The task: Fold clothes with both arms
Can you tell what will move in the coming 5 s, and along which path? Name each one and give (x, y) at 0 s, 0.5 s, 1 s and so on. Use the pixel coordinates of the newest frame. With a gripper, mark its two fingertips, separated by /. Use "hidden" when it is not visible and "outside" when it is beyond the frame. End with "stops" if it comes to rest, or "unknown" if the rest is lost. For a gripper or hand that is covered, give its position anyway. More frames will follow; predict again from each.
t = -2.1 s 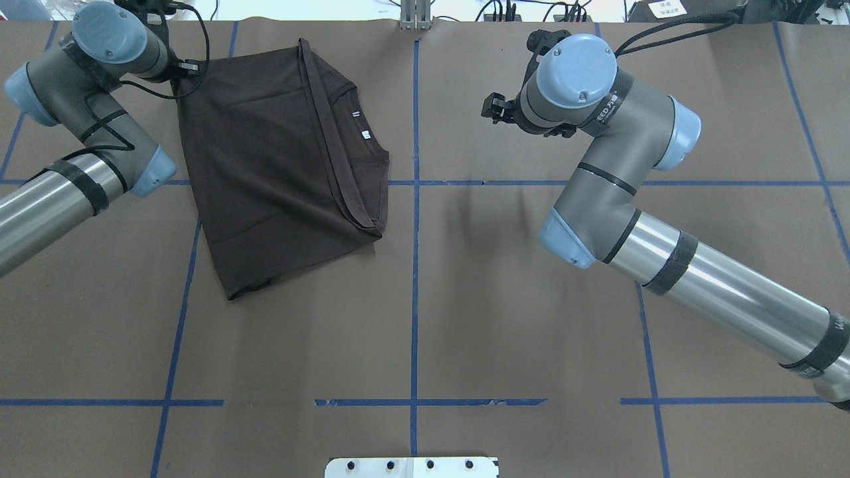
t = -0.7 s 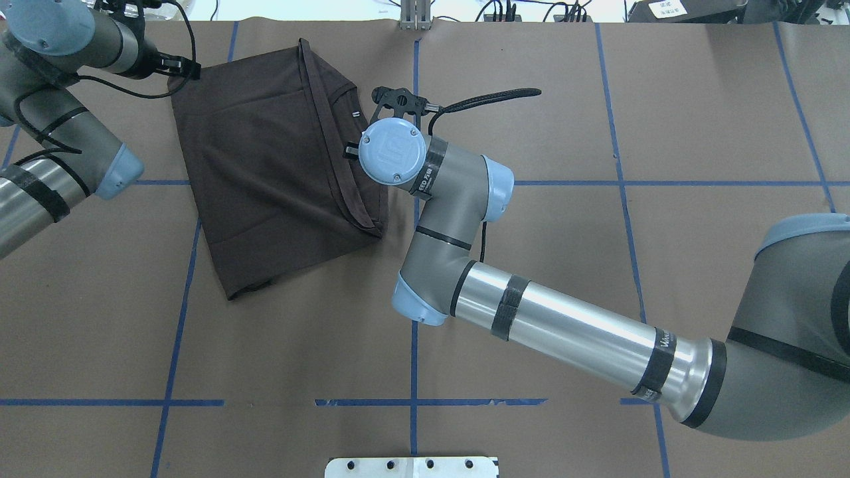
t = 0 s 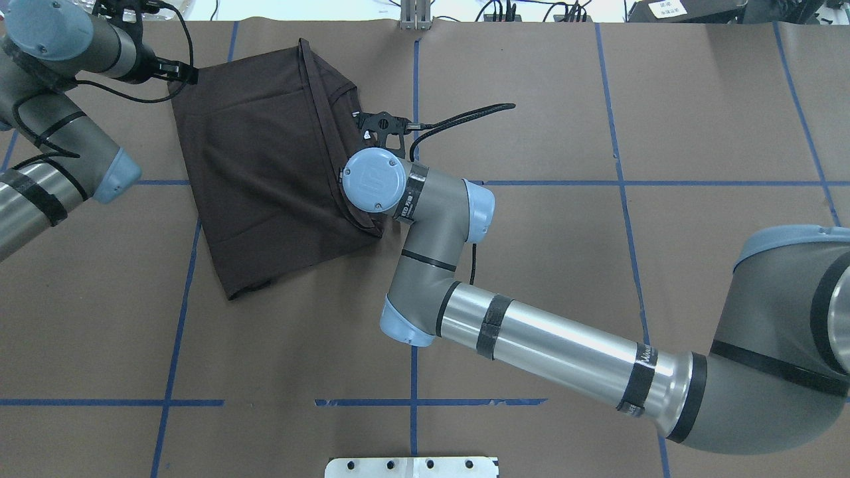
dark brown t-shirt: (276, 165) (276, 165) (276, 165) (276, 165) (296, 175) (343, 205) (398, 244) (417, 262) stops
robot's left gripper: (147, 71)/(193, 80) (145, 71)/(191, 80) (146, 72)/(192, 81) (146, 72)/(192, 81) (150, 70)/(196, 79) (157, 72)/(202, 81) (160, 73)/(205, 82) (163, 74)/(208, 83) (165, 76)/(209, 85) stops
robot's right gripper: (368, 178)/(391, 181) (370, 182)/(390, 183) (376, 183)/(388, 183) (381, 181)/(382, 181) (384, 177)/(385, 177) (442, 231)/(442, 231) (507, 297)/(508, 297) (503, 322)/(520, 320) (469, 348)/(515, 339) (476, 358)/(500, 350) (478, 369)/(493, 363)

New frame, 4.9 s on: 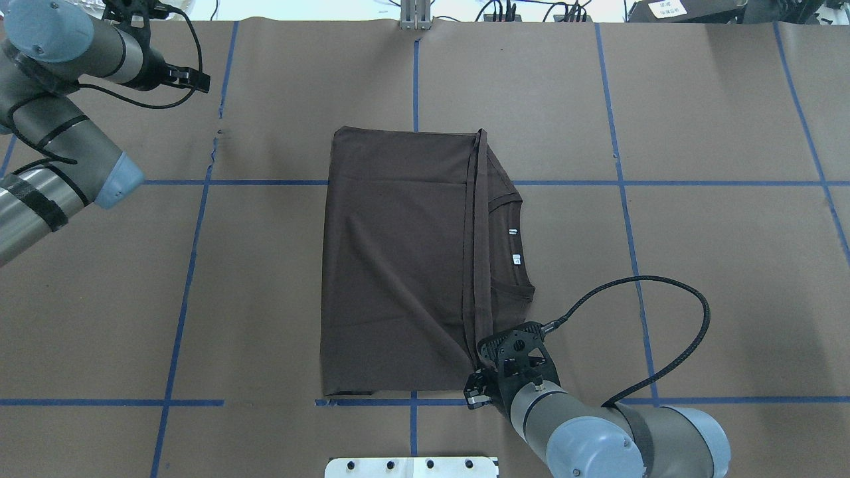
robot's right gripper: (479, 366)/(494, 360) (476, 375)/(491, 369) (479, 376)/(493, 370) (478, 378)/(494, 371) (477, 377)/(494, 370) (461, 377)/(481, 369) (467, 367)/(486, 359) (475, 368)/(492, 360) (484, 366)/(484, 366) (497, 365)/(497, 365) (522, 374)/(522, 374)

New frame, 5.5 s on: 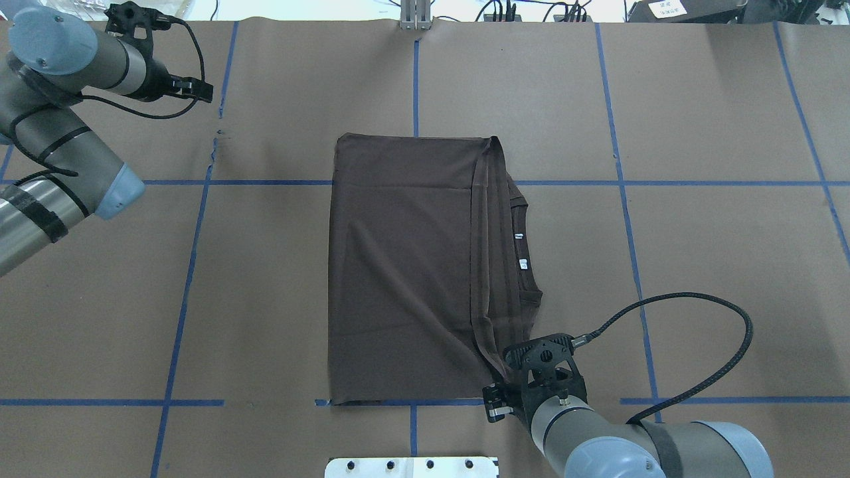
robot's left gripper: (166, 92)/(210, 98) (166, 92)/(210, 99) (167, 94)/(211, 100) (167, 96)/(211, 102) (165, 98)/(209, 104) (167, 96)/(211, 103) (168, 95)/(212, 102) (186, 106)/(229, 108) (236, 210)/(278, 200) (293, 328)/(324, 307) (328, 380)/(350, 362)
robot's right gripper: (498, 380)/(528, 372) (468, 380)/(510, 366) (485, 370)/(496, 365) (492, 371)/(502, 366) (499, 368)/(500, 368) (525, 370)/(526, 370) (526, 390)/(539, 389) (492, 389)/(540, 385) (474, 364)/(526, 368) (480, 329)/(531, 339) (482, 323)/(533, 334)

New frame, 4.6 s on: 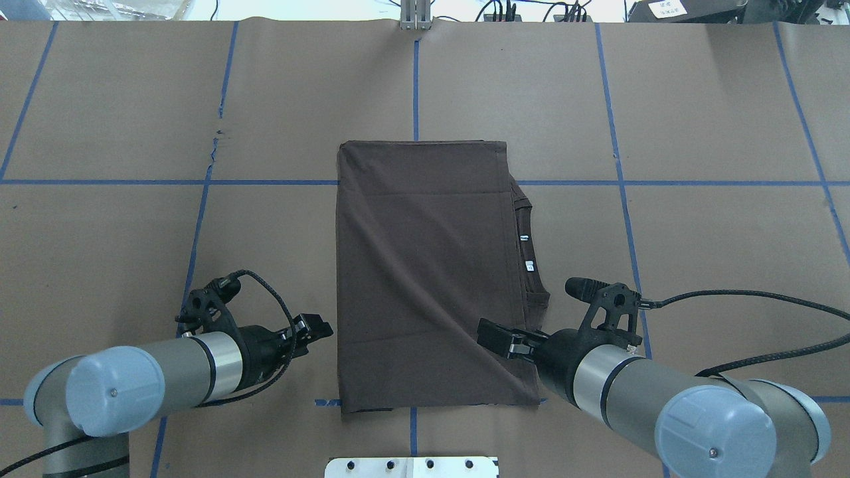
robot's left gripper: (303, 344)/(331, 324) (332, 387)/(355, 369) (336, 404)/(360, 387) (343, 407)/(366, 391) (355, 402)/(363, 396) (357, 401)/(361, 398) (364, 399)/(365, 398) stops
robot's right gripper: (481, 326)/(532, 336) (482, 323)/(533, 333) (483, 323)/(533, 333) (484, 323)/(534, 334) (484, 323)/(535, 334) (485, 324)/(535, 335) (482, 324)/(526, 343) (489, 339)/(531, 358) (492, 355)/(533, 372) (495, 361)/(535, 377) (498, 361)/(532, 375)

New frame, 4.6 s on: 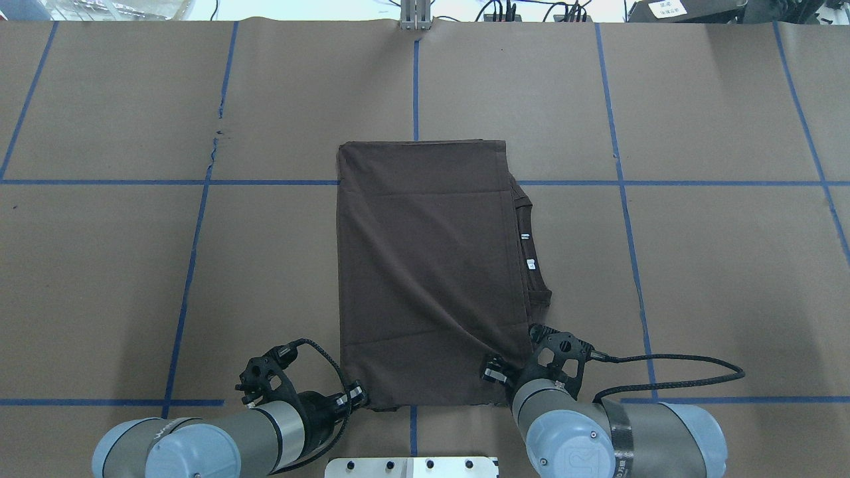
dark brown t-shirt: (436, 275) (436, 275) (434, 278) (428, 287) (422, 296) (418, 297) (416, 291) (413, 285) (409, 273) stops
robot's left gripper: (365, 397)/(366, 397) (365, 397)/(366, 397) (365, 398)/(366, 397) (365, 397)/(366, 396) (362, 404)/(364, 404) (331, 422)/(333, 421) (322, 361)/(324, 360) (325, 268)/(326, 267) (315, 206)/(317, 205) (316, 201)/(318, 201) (297, 201)/(328, 195)
robot's right gripper: (496, 361)/(535, 377) (499, 361)/(532, 375) (496, 361)/(516, 370) (502, 362)/(505, 364) (497, 357)/(501, 358) (511, 382)/(515, 385) (482, 340)/(485, 342) (458, 263)/(461, 266) (450, 235)/(453, 237) (452, 233)/(455, 235) (428, 225)/(457, 238)

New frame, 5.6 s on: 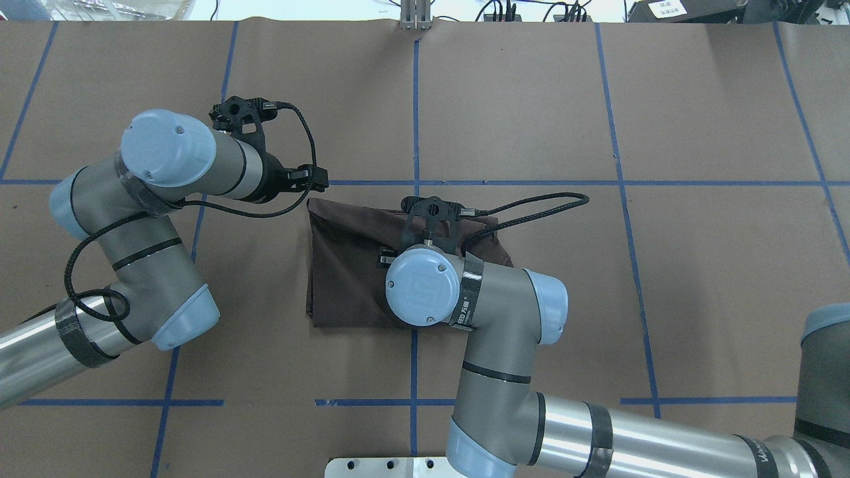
dark brown t-shirt: (408, 268) (408, 268) (408, 268) (409, 260) (409, 258) (409, 258) (407, 253) (402, 242) (397, 231) (390, 225) (386, 223)
robot's left gripper: (274, 192)/(321, 186) (273, 192)/(320, 186) (273, 192)/(320, 186) (272, 193)/(319, 187) (274, 196)/(322, 190) (300, 235)/(348, 233) (315, 250)/(362, 249) (309, 236)/(355, 235) (306, 187)/(351, 183) (289, 156)/(335, 153) (276, 140)/(322, 142)
robot's right gripper: (400, 257)/(450, 263) (410, 265)/(458, 262) (429, 236)/(475, 232) (446, 177)/(493, 172) (457, 143)/(504, 139) (451, 143)/(498, 139) (451, 143)/(498, 139) (452, 144)/(500, 139) (459, 148)/(507, 143) (439, 164)/(488, 161) (408, 200)/(457, 196)

